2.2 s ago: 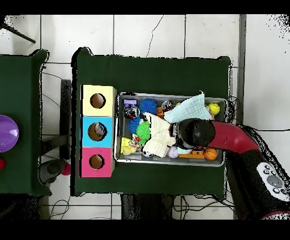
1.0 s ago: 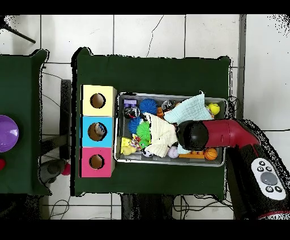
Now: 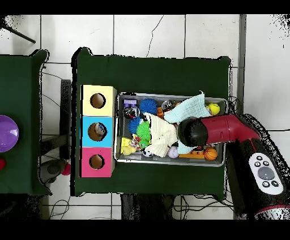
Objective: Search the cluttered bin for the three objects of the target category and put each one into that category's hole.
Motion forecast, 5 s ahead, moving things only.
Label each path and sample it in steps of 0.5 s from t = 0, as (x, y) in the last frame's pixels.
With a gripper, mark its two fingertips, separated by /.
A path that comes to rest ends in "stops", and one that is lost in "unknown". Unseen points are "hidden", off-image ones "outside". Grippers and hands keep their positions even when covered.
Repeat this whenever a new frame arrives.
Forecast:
light blue cloth: (188, 121) (188, 121) (187, 121) (184, 119) (173, 119) (158, 119) (139, 118) (130, 124) (129, 131) (134, 133) (137, 134)
gripper: (190, 123)/(198, 121) (187, 122)/(194, 120) (193, 121)/(193, 121) (188, 117)/(188, 117) (168, 117)/(168, 117) (150, 121)/(150, 121) (136, 125)/(136, 125) (126, 130)/(130, 130) (123, 132)/(131, 131) (134, 133)/(142, 132) (148, 136)/(157, 135)

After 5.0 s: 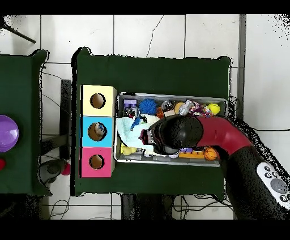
gripper: (148, 136)/(157, 135) (163, 128)/(172, 126) (160, 126)/(169, 122) (162, 135)/(170, 131) (175, 137)/(183, 134) (188, 137)/(197, 134) (195, 137)/(203, 133) (200, 137)/(208, 134) (192, 141)/(200, 138) (179, 151)/(188, 150) (175, 155)/(183, 154)

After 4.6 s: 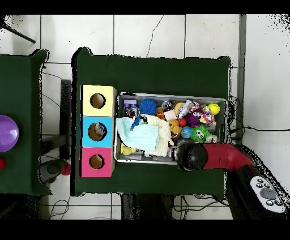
gripper: (177, 153)/(186, 153) (174, 153)/(183, 152) (172, 148)/(180, 146) (174, 146)/(182, 143) (179, 141)/(186, 138) (180, 139)/(188, 135) (179, 144)/(186, 140) (180, 144)/(187, 140) (182, 145)/(188, 140) (183, 146)/(190, 141) (184, 146)/(191, 142)

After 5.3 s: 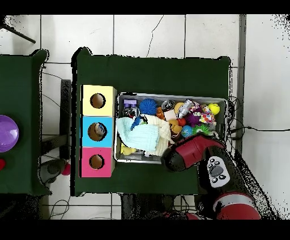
green spiky toy with eyes: (200, 134) (201, 133) (202, 132) (203, 131) (206, 130) (208, 131) (208, 132) (206, 131) (205, 131) (201, 130) (196, 130)
blue globe ball: (187, 131) (187, 131) (187, 131) (188, 130) (188, 130) (189, 130) (189, 130) (189, 130) (189, 130) (185, 130) (181, 128)
gripper: (184, 146)/(191, 142) (184, 146)/(191, 141) (186, 145)/(192, 140) (187, 143)/(192, 137) (190, 141)/(195, 136) (197, 142)/(202, 136) (204, 143)/(206, 141) (211, 141)/(211, 141) (209, 138)/(209, 138) (199, 135)/(204, 135) (187, 134)/(195, 134)

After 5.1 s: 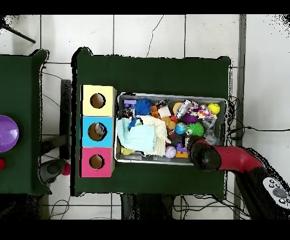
gripper: (185, 136)/(193, 136) (178, 139)/(186, 139) (174, 142)/(182, 141) (176, 133)/(184, 132) (180, 128)/(190, 127) (186, 130)/(195, 128) (193, 130)/(201, 127) (208, 128)/(216, 125) (223, 123)/(231, 118) (214, 125)/(222, 121) (211, 127)/(219, 123)

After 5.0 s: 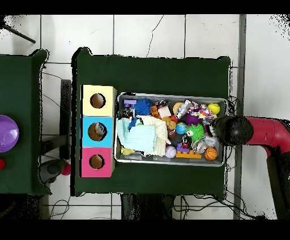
gripper: (211, 127)/(220, 123) (211, 129)/(219, 125) (208, 132)/(216, 129) (205, 134)/(213, 131) (205, 134)/(213, 131) (208, 133)/(216, 130) (213, 131)/(221, 128) (211, 130)/(218, 127) (206, 131)/(214, 128) (205, 137)/(212, 133) (205, 141)/(212, 137)

